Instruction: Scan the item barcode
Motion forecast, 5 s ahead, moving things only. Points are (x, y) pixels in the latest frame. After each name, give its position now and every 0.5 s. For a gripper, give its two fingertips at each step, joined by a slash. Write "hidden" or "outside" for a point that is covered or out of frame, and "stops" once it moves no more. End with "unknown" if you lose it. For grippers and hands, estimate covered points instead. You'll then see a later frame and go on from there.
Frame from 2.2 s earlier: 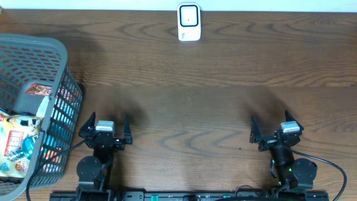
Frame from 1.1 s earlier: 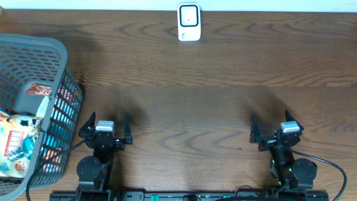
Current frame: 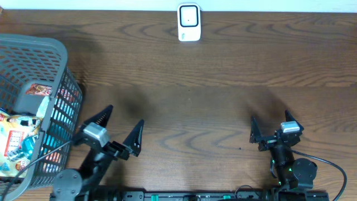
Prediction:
blue Listerine bottle: (33, 144) hidden hidden (33, 144) (33, 144) hidden hidden (44, 141) (44, 141) (44, 141) hidden
small orange pack: (51, 160) hidden hidden (51, 160) (51, 160) (50, 158) (49, 154) (48, 152) (48, 154) (49, 155) hidden
pale yellow snack bag: (16, 144) hidden hidden (16, 144) (16, 144) (17, 143) (19, 141) (20, 140) (20, 140) (21, 141) (23, 141)
light teal wipes packet: (54, 111) (54, 111) (54, 111) (54, 111) (54, 111) (55, 110) (58, 110) (60, 109) stops
red candy bar: (51, 92) (51, 92) (51, 92) (51, 92) (51, 92) (53, 92) (58, 91) (61, 90) stops
robot's left gripper: (114, 107)/(142, 120) (105, 79)/(138, 88) (50, 74)/(82, 56) (16, 143)/(11, 110) (42, 153)/(37, 126) (50, 156)/(44, 130) (44, 145)/(41, 130) (32, 132)/(32, 125) (40, 140)/(41, 124) (59, 143)/(60, 122) (62, 143)/(63, 123)

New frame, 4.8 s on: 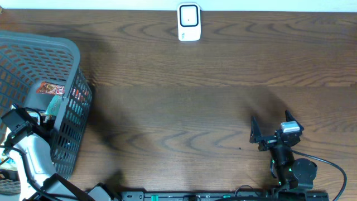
blue Listerine bottle: hidden hidden hidden (18, 83) (121, 86) (194, 103) (201, 108) stops
pale yellow snack bag: (22, 141) (23, 142) (26, 144) (29, 145) stops
robot's left gripper: (66, 148)/(67, 127) (59, 134)/(59, 121) (61, 130)/(61, 123) outside/(0, 73) (150, 63)/(154, 64) (198, 110)/(203, 110) (186, 110)/(207, 108) (63, 70)/(96, 50) (21, 145)/(36, 115) (50, 159)/(62, 138) (57, 163)/(62, 151)

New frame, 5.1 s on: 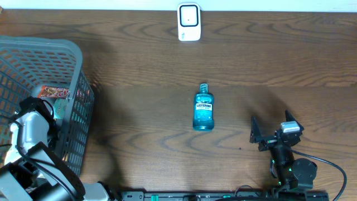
small orange pack: (58, 157) (39, 116) (80, 72) (167, 91) (173, 116) stops
pale yellow snack bag: (29, 145) (29, 145) (29, 145) (29, 145) (29, 145) (29, 145) (29, 145) (29, 145) (29, 145) (30, 144) (31, 138)
robot's left gripper: (59, 160)/(60, 156) (23, 116)/(23, 114) (97, 63)/(99, 63) (180, 99)/(181, 99) (171, 115)/(184, 114) (106, 63)/(143, 54) (1, 152)/outside (30, 145)/(4, 124) (46, 148)/(18, 137) (53, 154)/(31, 145) (38, 145)/(37, 144)

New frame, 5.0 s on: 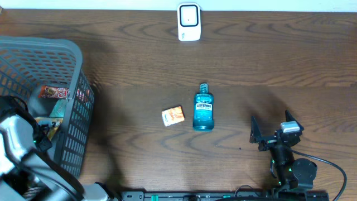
blue Listerine bottle: (204, 108) (204, 108) (204, 108) (204, 108) (204, 108) (204, 108) (201, 109) (193, 110) (186, 111) stops
pale yellow snack bag: (31, 142) (21, 80) (99, 67) (189, 78) (207, 92) (214, 95) (215, 97) (214, 102) stops
robot's left gripper: (39, 147)/(38, 146) outside (105, 66)/(106, 65) (182, 81)/(184, 80) (203, 92)/(204, 92) (208, 95)/(210, 95) (212, 96)/(213, 96) (205, 101)/(212, 103) (183, 84)/(210, 90) (132, 59)/(158, 58) (26, 91)/(37, 77)

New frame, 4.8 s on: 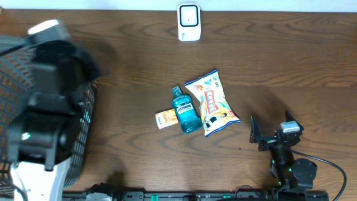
light teal wipes packet: (69, 114) (69, 114) (69, 114) (68, 114) (67, 114) (47, 106) (80, 80) (134, 87) (142, 92) (150, 98) (155, 100)
robot's left gripper: (69, 52)/(75, 49) (32, 134)/(34, 104) (60, 126)/(65, 99) (64, 124)/(70, 98) (71, 122)/(74, 108) (36, 113)/(36, 104) (67, 78)/(71, 71) (144, 83)/(153, 79) (133, 92)/(141, 90) (147, 98)/(155, 97) (146, 86)/(174, 83)

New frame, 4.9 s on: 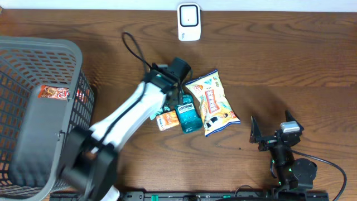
red candy bar: (62, 94) (62, 94) (62, 94) (62, 94) (62, 94) (62, 94) (62, 94) (62, 94) (61, 97) (52, 96) (46, 85)
robot's left gripper: (146, 99)/(171, 97) (115, 75)/(148, 65) (67, 75)/(100, 55) (7, 136)/(17, 99) (32, 128)/(40, 99) (39, 120)/(47, 93) (44, 115)/(52, 89) (56, 115)/(68, 92) (64, 105)/(65, 103) (62, 109)/(62, 108) (30, 90)/(30, 89)

